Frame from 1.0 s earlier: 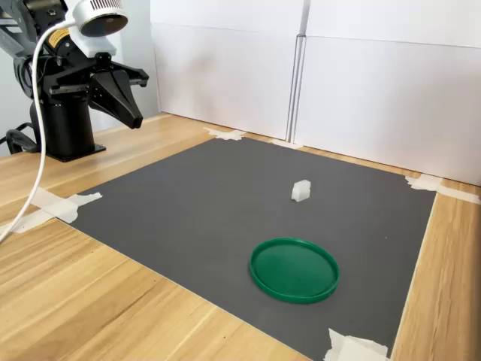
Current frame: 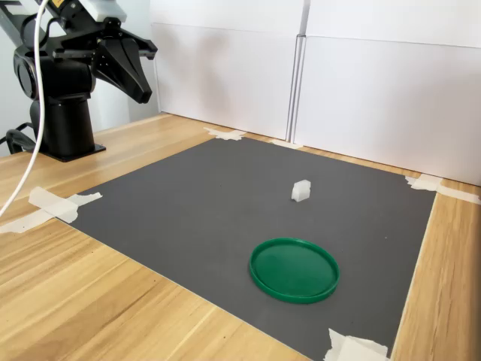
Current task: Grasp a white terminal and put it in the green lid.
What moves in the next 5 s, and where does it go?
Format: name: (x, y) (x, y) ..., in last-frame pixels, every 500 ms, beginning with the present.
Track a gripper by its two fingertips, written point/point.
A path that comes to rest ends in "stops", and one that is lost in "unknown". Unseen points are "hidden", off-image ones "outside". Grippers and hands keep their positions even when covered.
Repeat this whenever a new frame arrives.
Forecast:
gripper: (147, 102)/(147, 102) (193, 101)/(193, 101) (260, 117)/(260, 117) (288, 137)/(288, 137) (290, 129)/(290, 129) (303, 134)/(304, 134) (290, 129)/(298, 132) (298, 126)/(325, 129) (287, 119)/(320, 128) (281, 155)/(314, 167) (288, 163)/(320, 176)

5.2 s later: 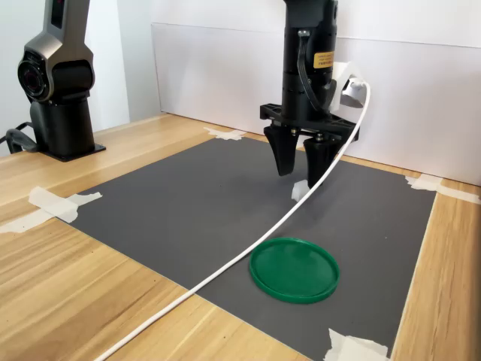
white terminal: (301, 190) (301, 190) (299, 191) (299, 193) (303, 204) (307, 214) (296, 237) (285, 247) stops
gripper: (284, 171)/(316, 185) (285, 181)/(315, 195) (294, 188)/(309, 195) (293, 190)/(298, 193) (324, 170)/(330, 173) (309, 206)/(315, 211) (295, 237)/(300, 243) (273, 236)/(303, 271) (313, 182)/(356, 210) outside outside

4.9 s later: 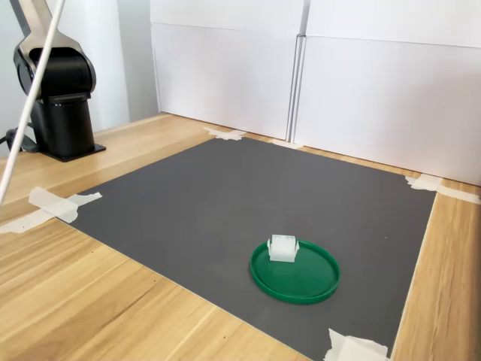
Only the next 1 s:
gripper: outside outside (130, 29)/(130, 29)

